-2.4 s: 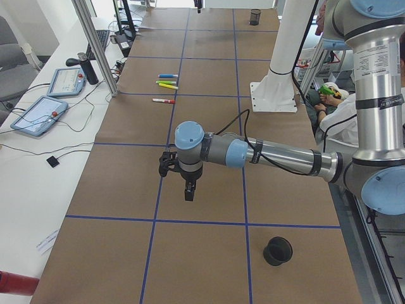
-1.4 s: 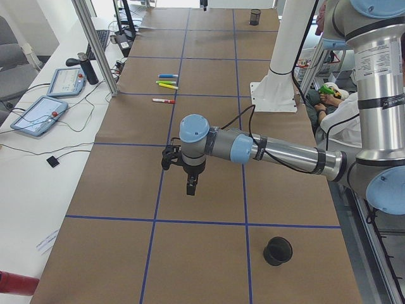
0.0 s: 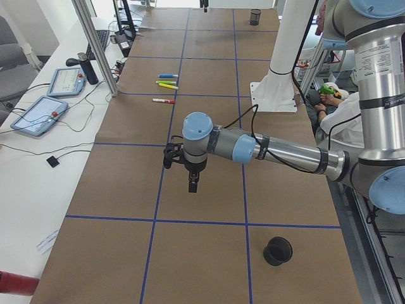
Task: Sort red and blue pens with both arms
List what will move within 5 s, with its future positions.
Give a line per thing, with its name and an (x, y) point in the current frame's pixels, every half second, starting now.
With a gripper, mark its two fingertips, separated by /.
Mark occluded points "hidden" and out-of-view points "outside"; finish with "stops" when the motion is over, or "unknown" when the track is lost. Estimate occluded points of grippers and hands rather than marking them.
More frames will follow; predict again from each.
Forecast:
robot's left gripper: (193, 190)/(195, 170) (189, 181)/(192, 161) (186, 155)/(190, 137) (184, 127)/(187, 112) (181, 112)/(184, 99) (173, 107)/(176, 96) (169, 106)/(171, 96) (171, 106)/(173, 99) (171, 106)/(173, 100) (171, 104)/(172, 102) (171, 95)/(171, 93)
robot's right gripper: (205, 15)/(202, 11) (202, 15)/(199, 11) (199, 17)/(196, 13) (197, 19)/(195, 15) (194, 26)/(192, 22) (193, 31)/(191, 27) (193, 33)/(190, 29) (193, 35)/(190, 31) stops

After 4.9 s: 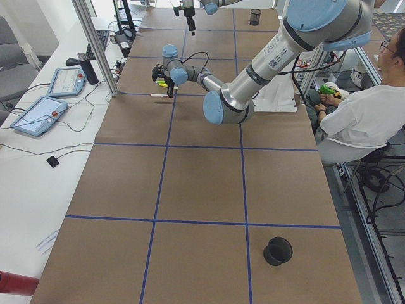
white marker with red cap: (162, 96) (164, 100) (175, 135) (187, 172) (205, 204) (231, 228) (255, 243) (279, 238) (291, 239) (298, 244) (291, 246)
robot's left gripper: (171, 97)/(171, 96) (174, 102)/(174, 100) (179, 128)/(179, 126) (190, 172)/(190, 169) (220, 207)/(219, 204) (236, 239)/(236, 235) (270, 242)/(269, 237) (290, 234)/(288, 229) (303, 234)/(300, 230) (310, 238)/(307, 234) (305, 243)/(302, 239)
robot's right gripper: (193, 37)/(190, 33) (192, 41)/(190, 37) (192, 48)/(190, 43) (191, 53)/(189, 48) (188, 54)/(187, 49) (187, 57)/(186, 51) (185, 59)/(185, 53) (182, 60)/(182, 54) (179, 63)/(180, 58) (177, 65)/(179, 60) (176, 67)/(177, 61)

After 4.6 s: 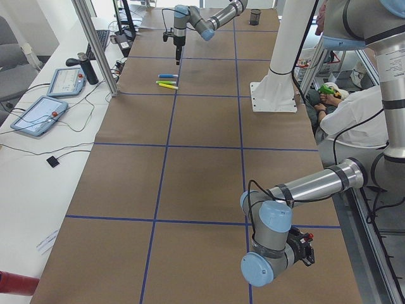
white marker with red cap: (299, 244) (289, 246) (280, 248) stops
blue marker: (168, 76) (168, 76) (168, 76) (168, 76) (168, 76) (168, 76) (168, 76) (168, 75) (167, 74) (166, 68) (165, 53)
robot's left gripper: (310, 239)/(307, 235) (303, 243)/(300, 239) (285, 251)/(271, 229) (240, 246)/(231, 221) (195, 225)/(192, 200) (180, 207)/(181, 183) (170, 202)/(173, 178) (169, 200)/(172, 177) (170, 200)/(173, 176) (169, 199)/(172, 176) (166, 191)/(169, 169)
robot's right gripper: (177, 66)/(178, 60) (175, 68)/(177, 62) (173, 69)/(175, 63) (171, 72)/(174, 66) (173, 75)/(176, 68) (172, 76)/(175, 70) (172, 77)/(174, 72) (173, 79)/(175, 74) (174, 78)/(175, 76) (171, 72)/(172, 70) (170, 56)/(171, 55)

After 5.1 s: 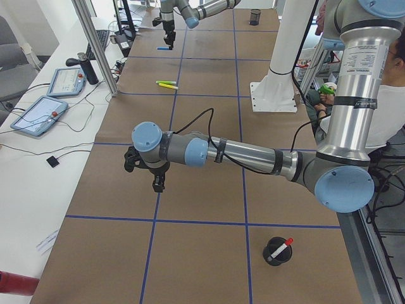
blue marker: (165, 49) (171, 36) (177, 23) (189, 13) (205, 5) (225, 3) (237, 3) (250, 2) (255, 5) (255, 9) (256, 13)
robot's left gripper: (162, 188)/(166, 167) (155, 182)/(159, 162) (155, 180)/(158, 160) (155, 177)/(159, 157) (156, 176)/(161, 156) (155, 172)/(161, 153) (155, 166)/(161, 148) (154, 162)/(161, 143) (154, 159)/(161, 140) stops
robot's right gripper: (171, 51)/(172, 50) (176, 36)/(177, 35) (182, 26)/(183, 25) (193, 15)/(193, 14) (211, 5)/(211, 4) (231, 3)/(231, 2) outside outside outside (260, 2)/(260, 1) (259, 5)/(259, 4)

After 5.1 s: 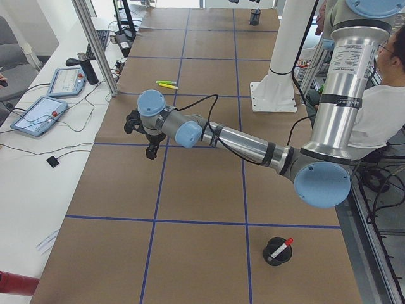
robot's left gripper: (154, 156)/(162, 138) (154, 156)/(162, 138) (154, 162)/(162, 143) (159, 178)/(165, 159) (168, 190)/(173, 171) (173, 196)/(179, 177) (176, 199)/(180, 179) (177, 200)/(180, 178) (175, 202)/(180, 180) (177, 197)/(183, 175) (177, 194)/(183, 173)
robot's right gripper: (259, 6)/(259, 5) (254, 9)/(254, 7) (235, 5)/(234, 3) (217, 3)/outside (204, 2)/outside (197, 5)/(195, 0) (193, 9)/(192, 4) (192, 12)/(192, 7) stops

